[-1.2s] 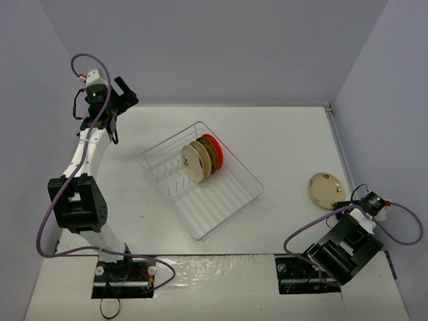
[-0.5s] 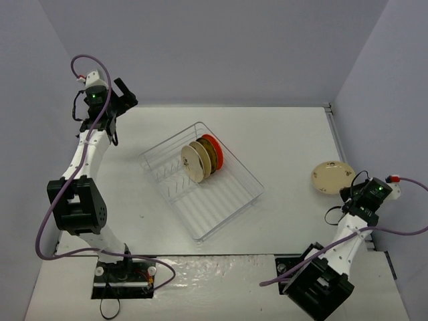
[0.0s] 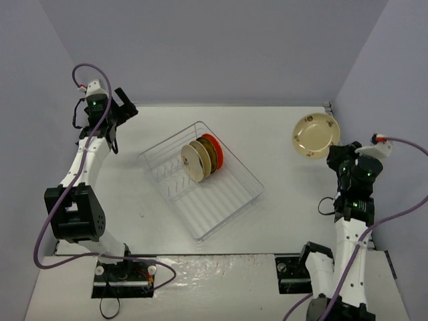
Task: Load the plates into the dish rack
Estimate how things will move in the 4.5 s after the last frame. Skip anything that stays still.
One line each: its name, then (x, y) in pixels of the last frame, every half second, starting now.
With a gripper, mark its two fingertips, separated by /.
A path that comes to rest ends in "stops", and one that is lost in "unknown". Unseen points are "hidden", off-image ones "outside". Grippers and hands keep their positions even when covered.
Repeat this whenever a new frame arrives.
cream patterned plate: (316, 136) (230, 120) (193, 129) (183, 144) (183, 155) (182, 161) (183, 164) (186, 167) stops
robot's left gripper: (114, 118)/(134, 106) (111, 132)/(132, 120) (105, 147)/(126, 134) (97, 154)/(119, 140) (96, 158)/(118, 144) (96, 158)/(118, 144) (97, 160)/(119, 146) stops
robot's right gripper: (333, 146)/(335, 147) (250, 117)/(252, 116) (206, 124)/(207, 123) (187, 144)/(188, 144) (187, 148)/(188, 148) (184, 154)/(185, 154) (186, 158)/(188, 158) (176, 167)/(190, 155) (237, 115)/(264, 115) (295, 146)/(315, 160)

